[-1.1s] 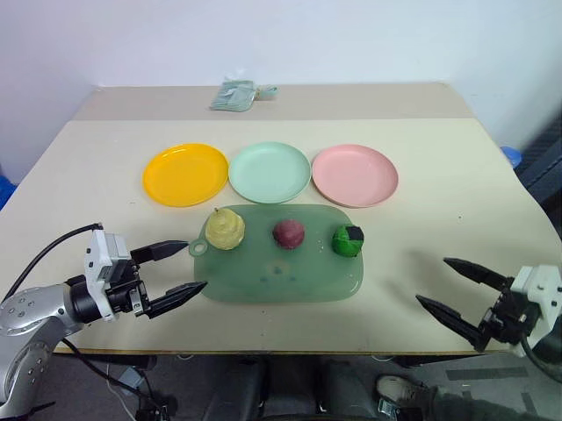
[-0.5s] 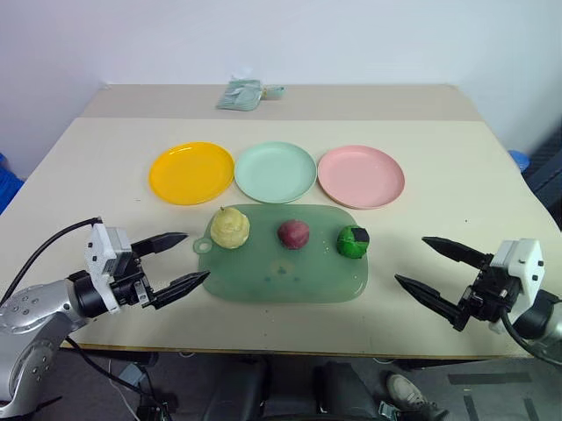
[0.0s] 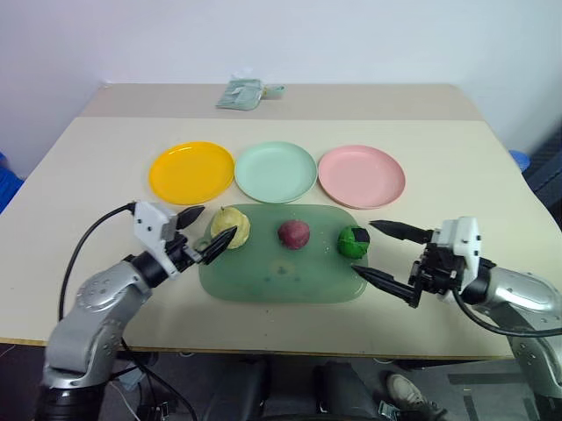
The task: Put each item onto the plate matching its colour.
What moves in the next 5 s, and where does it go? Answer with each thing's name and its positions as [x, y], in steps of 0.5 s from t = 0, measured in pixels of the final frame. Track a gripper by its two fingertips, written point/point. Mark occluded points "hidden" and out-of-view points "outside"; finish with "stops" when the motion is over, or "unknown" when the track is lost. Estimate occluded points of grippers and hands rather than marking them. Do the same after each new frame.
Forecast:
yellow pear: [230, 228] [222, 216] [213, 202] [194, 152] stops
dark red round fruit: [293, 234] [293, 234] [293, 233] [292, 232] [282, 232] [285, 232] [286, 215] [300, 176] [337, 159] [342, 173] [343, 172]
green ball with black patch: [353, 241] [352, 241] [353, 240] [351, 240] [340, 237] [345, 238] hidden [342, 237] stops
left gripper: [205, 207]/[237, 226] [207, 196]/[236, 211] [200, 185]/[224, 196] [183, 147]/[209, 149] [189, 172]/[222, 185] [188, 228]/[204, 268] [186, 241]/[201, 286] [191, 226]/[212, 268] [218, 206]/[239, 246] [230, 222]/[245, 268] [243, 223]/[249, 273]
right gripper: [369, 223]/[350, 266] [341, 215]/[329, 259] [330, 196]/[316, 240] [327, 180]/[308, 219] [312, 185]/[294, 222] [288, 203]/[273, 239] [287, 201]/[275, 232] [301, 166]/[288, 189] [343, 148]/[325, 164] [366, 152]/[341, 177] [357, 204]/[334, 232]

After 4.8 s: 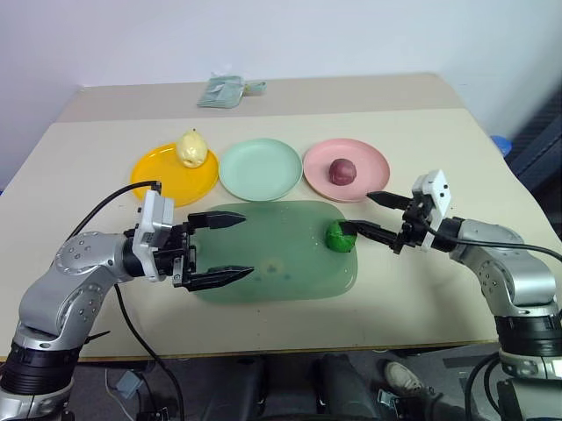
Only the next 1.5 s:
green ball with black patch: [341, 236] [343, 236] [312, 196] [280, 158]
left gripper: [247, 218]/[255, 269] [237, 231]/[241, 280] [208, 210]/[230, 237] [186, 191]/[223, 202]
right gripper: [366, 195]/[339, 224] [344, 218]/[328, 244] [312, 183]/[295, 203] [279, 150]/[263, 163]

